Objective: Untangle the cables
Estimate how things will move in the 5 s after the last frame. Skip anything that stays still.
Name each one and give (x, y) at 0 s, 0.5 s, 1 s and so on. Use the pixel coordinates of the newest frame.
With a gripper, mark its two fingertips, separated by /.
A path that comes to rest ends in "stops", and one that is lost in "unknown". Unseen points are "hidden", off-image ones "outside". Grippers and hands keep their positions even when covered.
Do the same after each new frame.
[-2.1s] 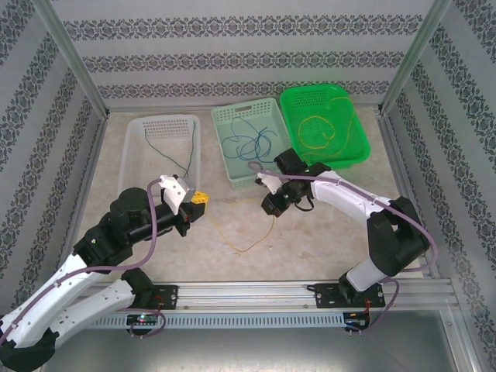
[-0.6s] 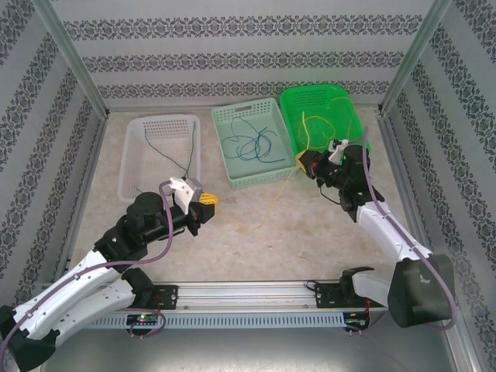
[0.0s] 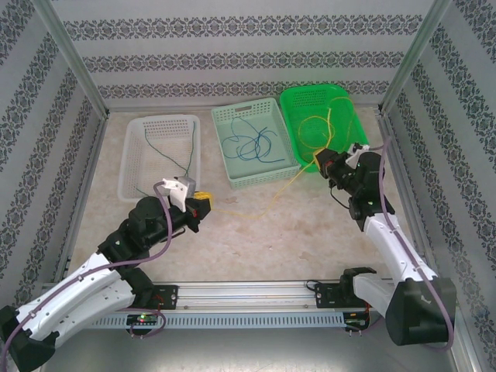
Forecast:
yellow cable: (288, 181) (293, 181) (291, 189) (282, 205) (278, 202) (274, 198) (267, 191) (267, 191) (288, 170) (310, 149) (320, 131)
robot's left gripper: (212, 196)/(213, 196) (204, 191)/(218, 199) (173, 170)/(202, 184) (246, 190)/(263, 211) (268, 199)/(281, 221) (281, 208)/(282, 210) (278, 205)/(279, 205) (278, 203)/(278, 204) (278, 203)/(278, 203) (265, 186)/(283, 204) (216, 175)/(243, 192)
robot's right gripper: (315, 153)/(315, 153) (318, 151)/(318, 152) (317, 155)/(318, 155) (297, 165)/(297, 165) (291, 162)/(291, 162) (290, 160)/(291, 160) (295, 166)/(309, 168) (280, 177)/(290, 180) (273, 178)/(277, 180) (293, 166)/(293, 166) (326, 109)/(327, 109)

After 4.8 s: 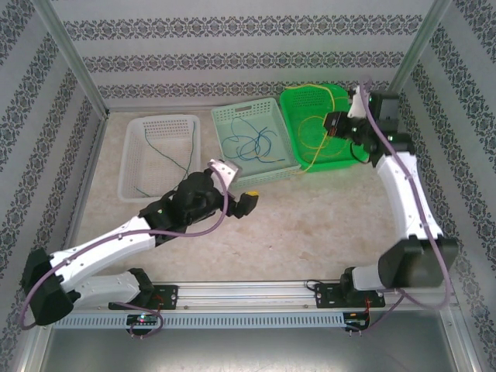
yellow cable: (322, 136) (329, 127) (342, 128) (336, 134) (327, 139) stops
robot's left gripper: (232, 174)/(256, 193) (203, 180)/(230, 195) (202, 181)/(229, 196) (201, 182)/(228, 195) (203, 184)/(230, 197) (206, 187)/(232, 200) (184, 186)/(212, 193) (180, 179)/(209, 187) (136, 180)/(164, 178) (144, 171)/(171, 172) (148, 168)/(175, 169)
robot's right gripper: (324, 120)/(325, 121) (335, 100)/(336, 100) (353, 102)/(354, 102) (344, 121)/(344, 121) (328, 124)/(346, 123) (332, 99)/(357, 100) (329, 172)/(356, 173) (324, 171)/(351, 174) stops

